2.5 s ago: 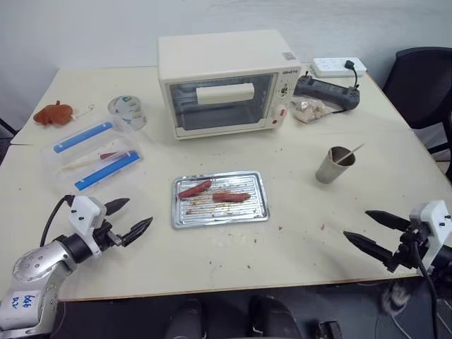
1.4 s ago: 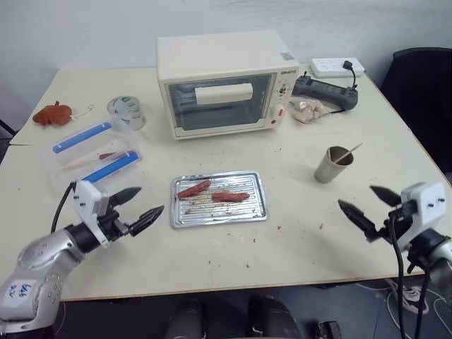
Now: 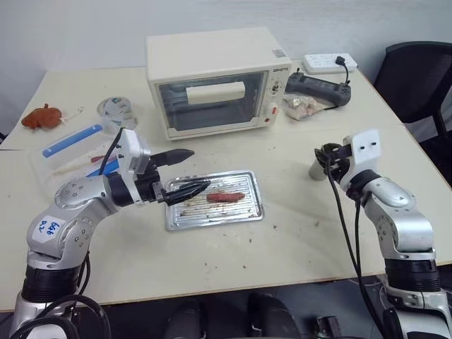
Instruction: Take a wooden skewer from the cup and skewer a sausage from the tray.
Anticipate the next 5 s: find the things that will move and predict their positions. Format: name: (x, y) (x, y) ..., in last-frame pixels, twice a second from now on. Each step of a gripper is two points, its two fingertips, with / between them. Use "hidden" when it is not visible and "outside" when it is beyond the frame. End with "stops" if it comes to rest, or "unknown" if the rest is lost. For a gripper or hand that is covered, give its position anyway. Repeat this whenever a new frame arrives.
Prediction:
wooden skewer: hidden hidden (326, 150) (298, 145) (271, 139) (248, 133) (258, 131) (256, 131) (254, 131) (255, 126) (236, 113)
left gripper: (195, 152)/(211, 182) (197, 150)/(213, 180) (198, 149)/(215, 179) (217, 138)/(235, 167) (235, 127)/(255, 155) (254, 120)/(274, 148) (233, 117)/(255, 145) (242, 124)/(258, 143) (251, 128)/(258, 137) (251, 126)/(254, 130) (222, 121)/(224, 125)
right gripper: (315, 150)/(330, 146) (319, 148)/(327, 144) (322, 145)/(326, 143) (302, 132)/(305, 130) (283, 120)/(284, 116) (265, 108)/(266, 105) (278, 107)/(278, 104) (275, 107)/(275, 104) (272, 107)/(272, 104) (274, 110)/(272, 101) (280, 110)/(279, 105)

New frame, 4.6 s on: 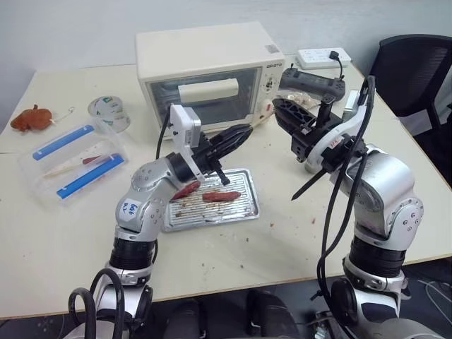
wooden skewer: (256, 125) (225, 122) (177, 161) (165, 164) (165, 162) (167, 159) (175, 162) (198, 187) (204, 188) (204, 186) (201, 185)
red sausage: (220, 196) (220, 196) (220, 196) (220, 196) (219, 198) (225, 193) (235, 189) (256, 193) (256, 191) (255, 188) (255, 187)
left gripper: (251, 125)/(254, 129) (211, 130)/(213, 134) (165, 165)/(166, 168) (153, 166)/(155, 169) (152, 165)/(154, 168) (155, 161)/(157, 165) (161, 163)/(163, 167) (180, 185)/(180, 190) (185, 185)/(185, 190) (185, 183)/(185, 188) (182, 182)/(182, 187)
right gripper: (275, 110)/(273, 100) (272, 125)/(274, 117) (235, 188)/(249, 169) (214, 202)/(227, 185) (206, 204)/(210, 191) (213, 197)/(215, 187) (223, 192)/(225, 185) (243, 196)/(244, 187) (241, 194)/(244, 185) (241, 190)/(243, 182) (241, 189)/(243, 180)

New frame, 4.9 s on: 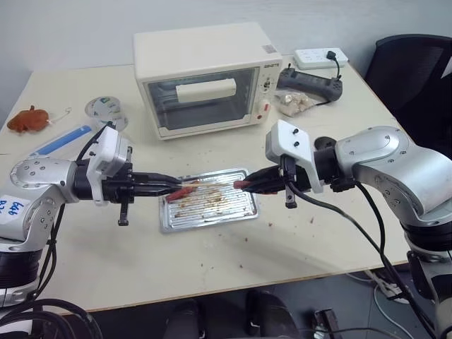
wooden skewer: (201, 185) (202, 185) (203, 184) (204, 183) (212, 180) (209, 180) (158, 159) (102, 150) (71, 146) (46, 143) (55, 146)
red sausage: (255, 187) (254, 186) (255, 188) (254, 188) (255, 186) (251, 184) (193, 152) (132, 134) (98, 131) (75, 129) (83, 134)
left gripper: (182, 182)/(182, 187) (184, 182)/(184, 187) (184, 181)/(184, 186) (186, 181)/(186, 185) (193, 177)/(193, 182) (191, 177)/(191, 182) (140, 164)/(141, 168) (85, 160)/(87, 163) (58, 156)/(59, 160) (32, 155)/(34, 158) (41, 157)/(42, 161)
right gripper: (241, 189)/(243, 180) (240, 188)/(242, 179) (241, 190)/(243, 182) (240, 189)/(242, 181) (238, 186)/(241, 177) (239, 188)/(241, 174) (244, 170)/(251, 142) (245, 158)/(256, 121) (241, 155)/(253, 119) stops

